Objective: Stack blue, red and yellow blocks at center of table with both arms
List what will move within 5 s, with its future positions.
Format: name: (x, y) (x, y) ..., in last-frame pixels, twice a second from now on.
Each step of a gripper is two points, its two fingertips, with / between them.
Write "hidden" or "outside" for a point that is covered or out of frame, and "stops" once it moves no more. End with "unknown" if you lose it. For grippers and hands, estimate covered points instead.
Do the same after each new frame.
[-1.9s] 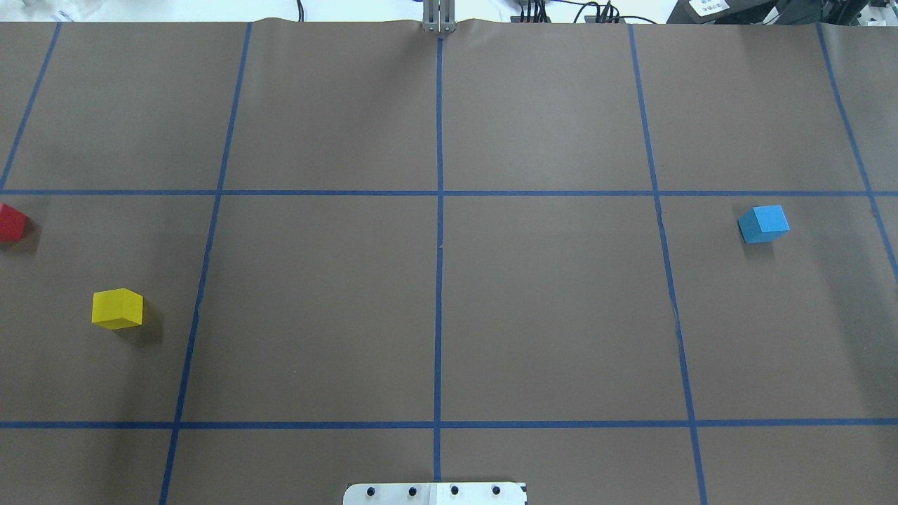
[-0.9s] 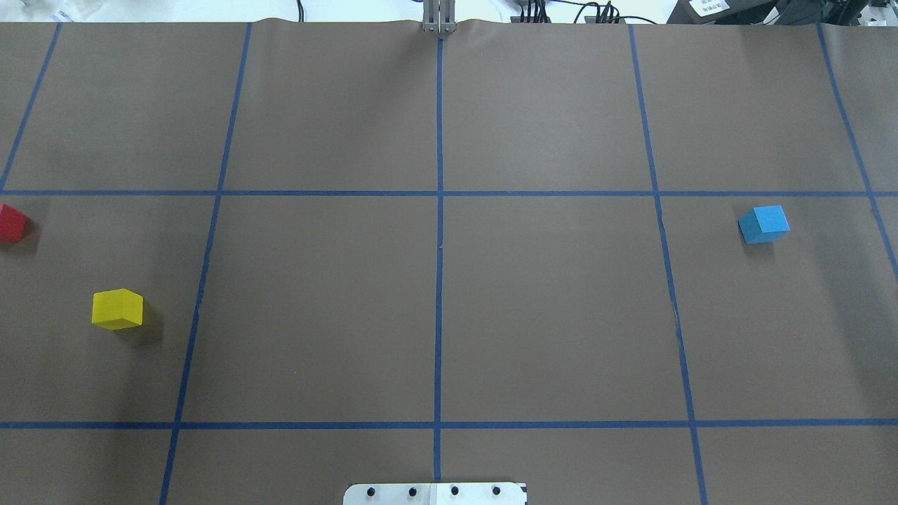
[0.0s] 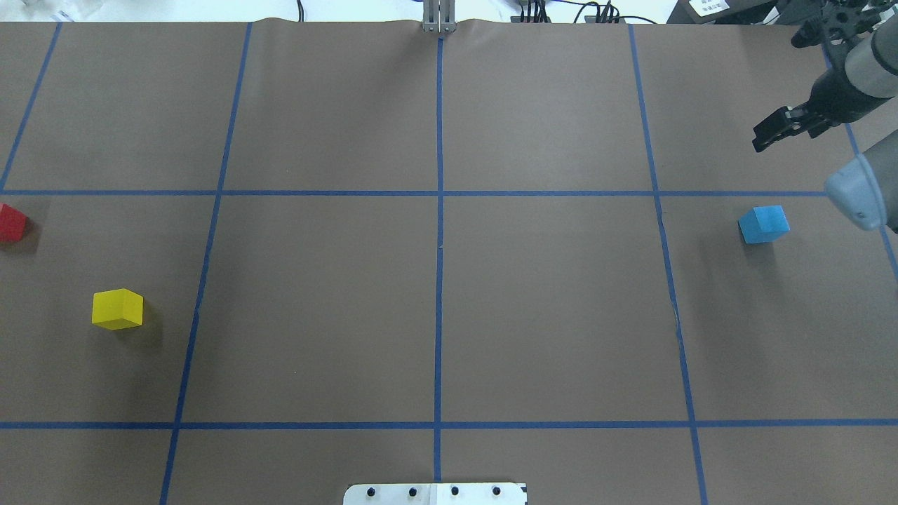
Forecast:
blue block: (763, 224) (763, 224) (763, 224) (763, 224) (763, 224) (749, 206) (705, 158) (628, 149) (536, 180) (444, 210) (436, 228)
robot's right gripper: (756, 149)/(807, 135) (733, 168)/(782, 160) (748, 195)/(796, 189) (742, 225)/(789, 218) (747, 243)/(790, 236) (734, 227)/(760, 224) (708, 171)/(735, 171) (562, 149)/(591, 148) (450, 203)/(481, 201) (419, 224)/(450, 223) (424, 240)/(454, 239)

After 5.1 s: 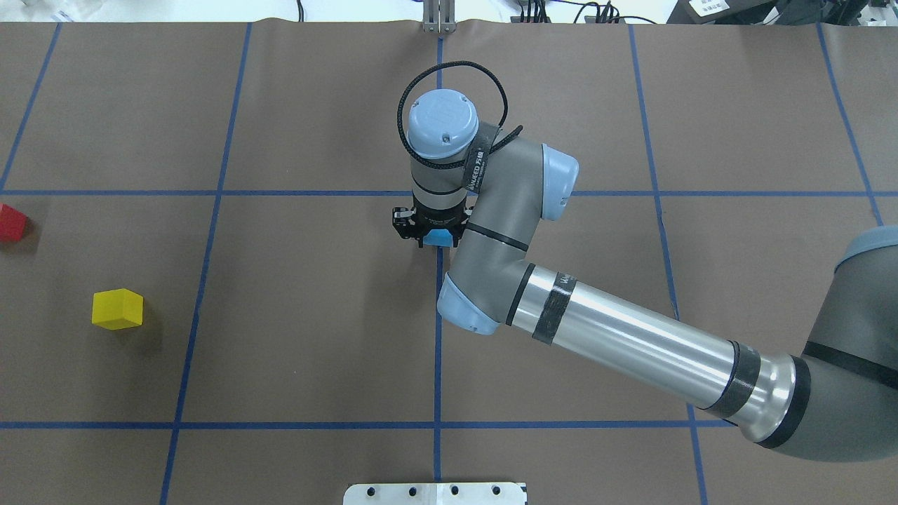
red block: (8, 223) (8, 223) (8, 223) (8, 223) (8, 223) (8, 223) (8, 223) (8, 223) (8, 223) (6, 223) (16, 206)
robot's left gripper: outside outside outside outside/(17, 137) outside/(3, 167) outside outside outside/(17, 201) outside/(21, 220) outside/(15, 232) outside/(20, 224)
robot's right gripper: (424, 242)/(454, 242) (416, 244)/(457, 245) (437, 203)/(487, 203) (540, 129)/(589, 126) (606, 103)/(654, 96) (611, 103)/(659, 96) stops

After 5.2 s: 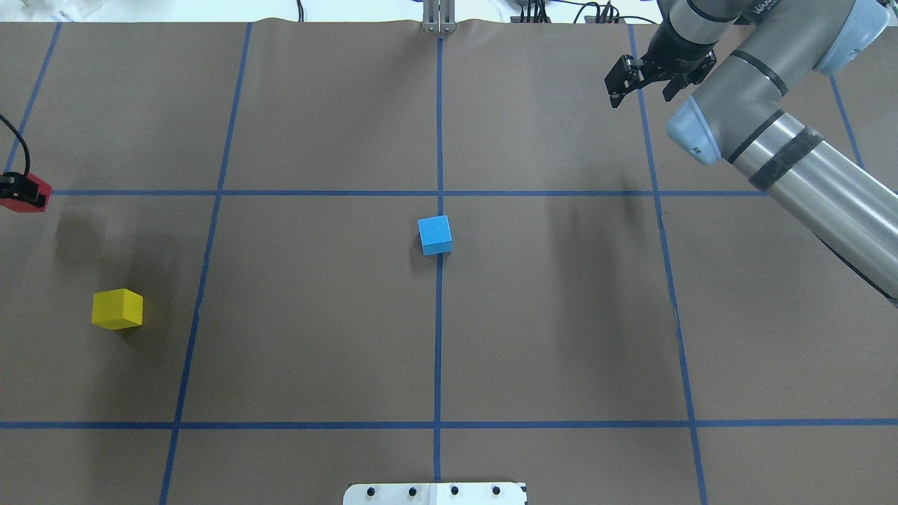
red block: (24, 194) (136, 107) (287, 111) (396, 164) (411, 185) (426, 206) (431, 213) (435, 222) stops
robot's left gripper: (13, 201)/(42, 202) (122, 108)/(156, 109) (289, 123)/(322, 120) (381, 173)/(412, 170) (398, 197)/(428, 193) (411, 216)/(441, 211) (416, 224)/(445, 218) (420, 231)/(450, 225) (419, 234)/(450, 227) (412, 232)/(465, 220) (328, 185)/(389, 176)
robot's right gripper: (614, 106)/(662, 100) (614, 107)/(663, 101) (615, 110)/(663, 103) (619, 112)/(667, 105) (621, 110)/(669, 104) (621, 109)/(669, 103) (622, 108)/(670, 102) (623, 106)/(671, 100) (625, 104)/(674, 98) (629, 100)/(678, 94) (630, 97)/(679, 92)

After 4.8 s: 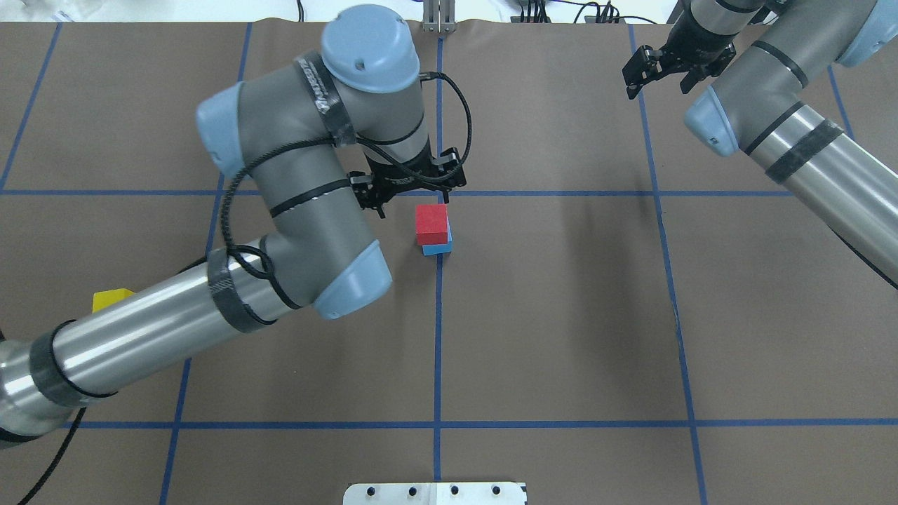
yellow block: (118, 309) (118, 309) (118, 309) (118, 309) (118, 309) (118, 309) (118, 309) (118, 308) (134, 279) (150, 251) (192, 225)
robot's left gripper: (383, 212)/(441, 200) (175, 146)/(241, 150) (28, 190)/(90, 197) (23, 213)/(82, 209) (69, 240)/(126, 230) (80, 260)/(136, 249) (93, 277)/(147, 268) (90, 294)/(145, 285) (99, 307)/(137, 301) (86, 299)/(122, 293) (181, 190)/(220, 187)

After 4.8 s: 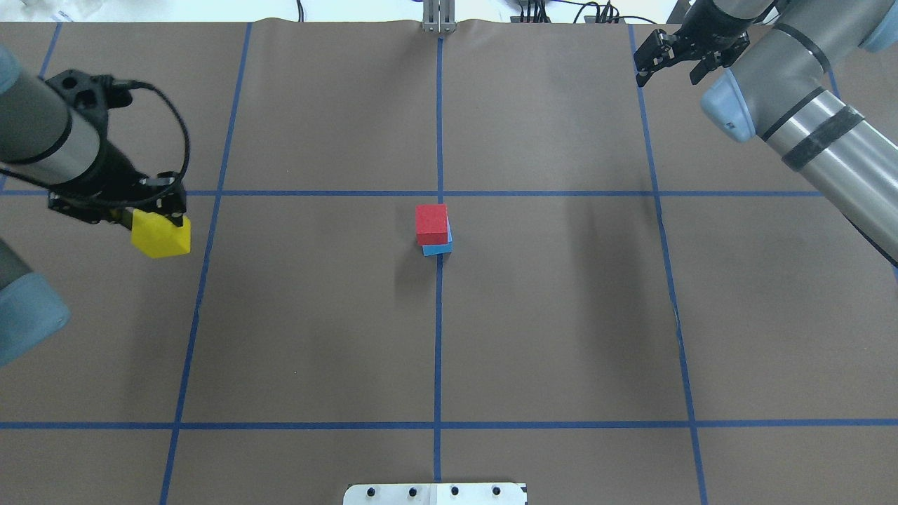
yellow block: (160, 233) (249, 211) (338, 189) (422, 169) (426, 192) (428, 200) (429, 207) stops
robot's left gripper: (135, 231)/(173, 226) (278, 128)/(316, 126) (387, 138)/(422, 136) (406, 177)/(439, 175) (406, 189)/(438, 188) (409, 196)/(441, 195) (411, 200)/(443, 198) (410, 200)/(450, 197) (387, 175)/(445, 169) (187, 121)/(247, 126) outside
robot's right gripper: (639, 86)/(688, 83) (641, 84)/(690, 81) (641, 84)/(690, 81) (642, 85)/(691, 83) (643, 86)/(692, 83) (643, 85)/(692, 83) (646, 82)/(695, 80) (648, 79)/(697, 78) (651, 77)/(700, 76) (656, 85)/(705, 82) (702, 110)/(749, 104)

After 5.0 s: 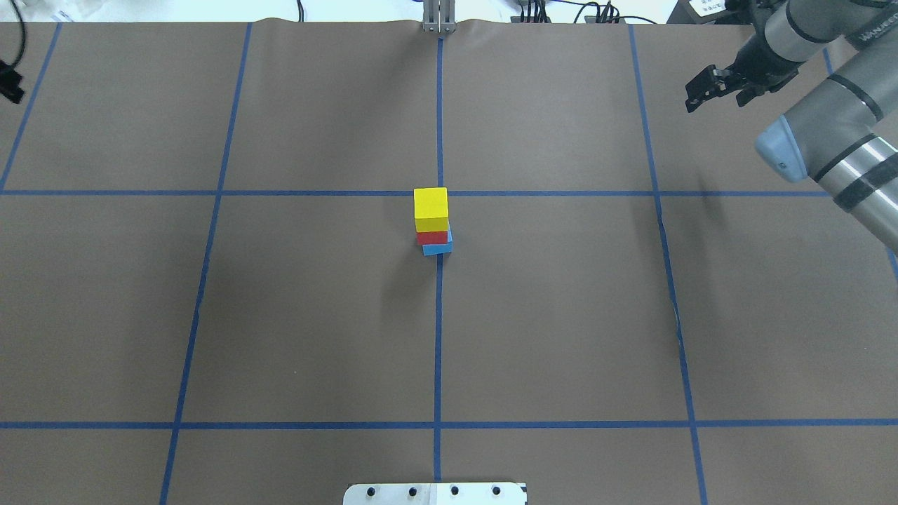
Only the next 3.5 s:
robot's left gripper: outside/(2, 100) outside outside outside outside stops
robot's right gripper: (694, 110)/(741, 104) (800, 115)/(849, 112) outside outside outside outside outside outside

